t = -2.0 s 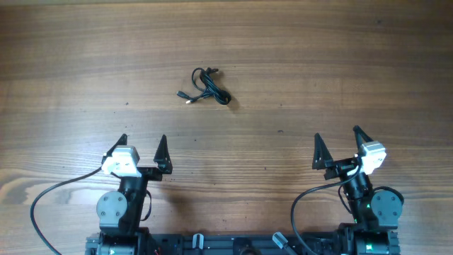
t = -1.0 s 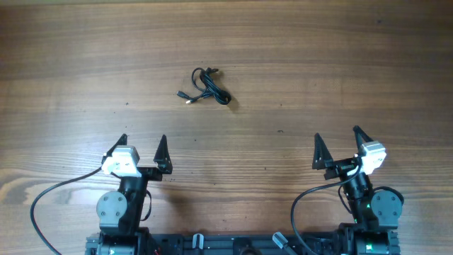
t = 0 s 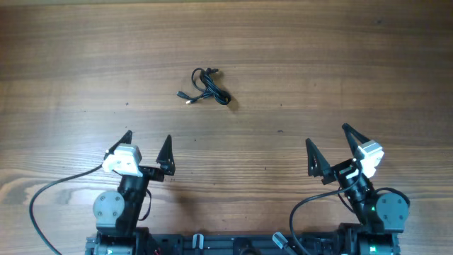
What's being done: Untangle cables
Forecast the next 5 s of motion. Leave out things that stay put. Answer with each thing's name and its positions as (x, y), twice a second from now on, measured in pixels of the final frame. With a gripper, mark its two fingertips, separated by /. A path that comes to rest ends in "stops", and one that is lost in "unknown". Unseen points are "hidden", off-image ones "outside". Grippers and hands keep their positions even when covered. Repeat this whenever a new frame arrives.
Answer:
black cable bundle: (209, 88) (209, 88) (209, 88) (210, 91) (229, 84) (243, 67) (265, 70) (264, 63) (263, 64) (273, 73) (256, 37)
robot's left gripper: (131, 131)/(168, 135) (133, 92)/(171, 93) (175, 66)/(203, 56) (208, 88)/(209, 87) (228, 81)/(229, 80) (242, 65)/(243, 65) (269, 67)/(269, 67) (263, 61)/(264, 60) (264, 62)/(265, 61) (266, 76)/(268, 75) (250, 32)/(251, 32)
robot's right gripper: (308, 139)/(343, 125) (305, 116)/(335, 97) (302, 73)/(327, 73) (300, 77)/(322, 83) (295, 78)/(317, 84) (278, 67)/(299, 69) (286, 79)/(300, 82) (272, 76)/(281, 80) (272, 75)/(273, 75) (300, 88)/(301, 88) (282, 63)/(303, 61)

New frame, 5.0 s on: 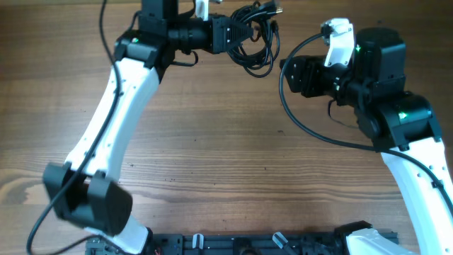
black cable bundle: (256, 37) (255, 45) (254, 53) (256, 51) (246, 37) (246, 40) (247, 47) (251, 52) (260, 49) (259, 48) (249, 47)
robot's left gripper: (250, 32)/(251, 32) (250, 42)/(252, 42) (247, 48)/(249, 49) (255, 42)/(257, 42) (239, 31)/(240, 29) (244, 42)/(245, 41) (247, 48)/(249, 48) (246, 47)/(248, 47) (253, 46)/(255, 46) (252, 44)/(253, 44) (246, 44)/(248, 44)
robot's right gripper: (282, 63)/(303, 61) (273, 60)/(294, 58) (273, 53)/(291, 57) (269, 63)/(278, 66) (263, 91)/(265, 91) (283, 50)/(301, 51) (259, 64)/(273, 61) (277, 62)/(277, 62) (298, 63)/(298, 63) (283, 54)/(291, 53) (263, 63)/(271, 62)

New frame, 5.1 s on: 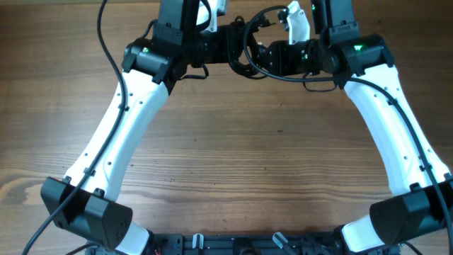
black cable bundle: (247, 47) (244, 49) (241, 50) (237, 57) (227, 81) (218, 106) (212, 121) (212, 121) (212, 121) (213, 121) (211, 117)
robot's left gripper: (244, 43)/(245, 43) (235, 50)/(237, 50) (231, 47)/(233, 46) (220, 59)/(221, 58) (207, 113)/(229, 105) (213, 89)/(242, 94) (187, 110)/(204, 106) (191, 118)/(200, 115) (195, 122)/(200, 120) (185, 131)/(195, 126) (187, 138)/(192, 136)
robot's right gripper: (258, 60)/(265, 59) (260, 61)/(260, 61) (284, 75)/(284, 75) (260, 79)/(278, 75) (255, 83)/(280, 78) (255, 83)/(280, 79) (255, 84)/(280, 80) (254, 84)/(280, 80) (254, 84)/(280, 80) (251, 84)/(277, 81) (250, 83)/(277, 80)

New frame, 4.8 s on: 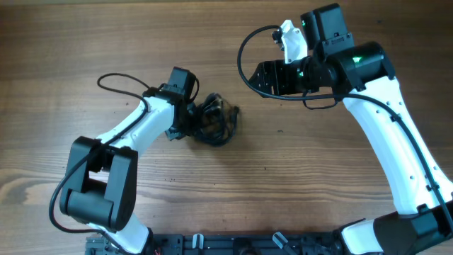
black cable bundle: (213, 121) (208, 110) (205, 101) (205, 99) (204, 95) (216, 96) (242, 96) (247, 97) (247, 99) (254, 103) (262, 107)
robot's left gripper: (188, 132)/(194, 129) (195, 130)/(195, 130) (197, 82)/(197, 82) (200, 80)/(200, 80) (200, 74)/(200, 74) (186, 102)/(186, 102) (207, 97)/(220, 89) (228, 96)/(241, 85) (232, 92)/(247, 86) (237, 98)/(246, 95) (222, 100)/(233, 96)
robot's right gripper: (251, 84)/(277, 81) (246, 81)/(272, 78) (235, 79)/(254, 77) (208, 83)/(223, 87) (191, 76)/(199, 79) (215, 67)/(216, 67) (245, 78)/(245, 78) (246, 84)/(247, 84) (249, 83)/(249, 83) (239, 83)/(239, 83) (234, 85)/(234, 85)

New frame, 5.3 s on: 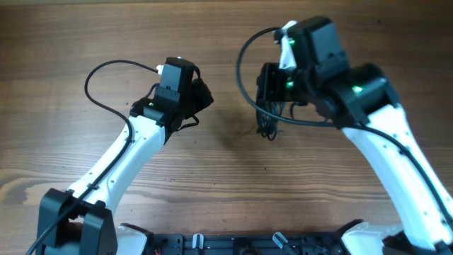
black cable bundle: (268, 110) (271, 115) (290, 116) (290, 116) (289, 115) (275, 99) (234, 57) (235, 68) (222, 80) (207, 76) (236, 76)
robot's left gripper: (204, 95)/(207, 93) (204, 98)/(207, 97) (249, 92)/(268, 93) (273, 101)/(287, 113) (275, 105)/(284, 113) (261, 82)/(262, 83) (226, 70)/(227, 69) (234, 79)/(235, 78) (203, 90)/(204, 89) (197, 68)/(197, 67) (234, 65)/(235, 65)
robot's right gripper: (259, 83)/(259, 83) (304, 102)/(315, 105) (317, 96)/(336, 103) (315, 95)/(337, 103) (314, 95)/(337, 103) (288, 81)/(304, 82) (247, 74)/(264, 79) (237, 79)/(241, 81) (265, 80)/(266, 80) (301, 62)/(312, 64) (237, 72)/(252, 67)

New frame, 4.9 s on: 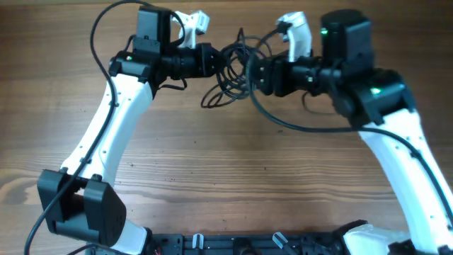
black cable bundle: (234, 73) (241, 85) (233, 75) (229, 57) (236, 58) (231, 77) (226, 87) (214, 79) (235, 79) (256, 79) (258, 88)
robot's left gripper: (226, 60)/(227, 60) (228, 75)/(229, 75) (186, 80)/(187, 80) (218, 50)/(218, 50) (225, 57)/(226, 57) (221, 70)/(222, 70) (219, 79)/(220, 79) (195, 78)/(196, 77) (228, 65)/(228, 65) (237, 89)/(238, 89) (231, 96)/(231, 97)
robot's right gripper: (245, 70)/(262, 64) (251, 52)/(251, 52) (386, 43)/(386, 43) (293, 59)/(309, 60) (245, 68)/(260, 64) (249, 77)/(262, 67) (236, 87)/(246, 79) (257, 96)/(259, 95) (239, 84)/(257, 77) (279, 62)/(292, 64) (311, 60)/(322, 61)

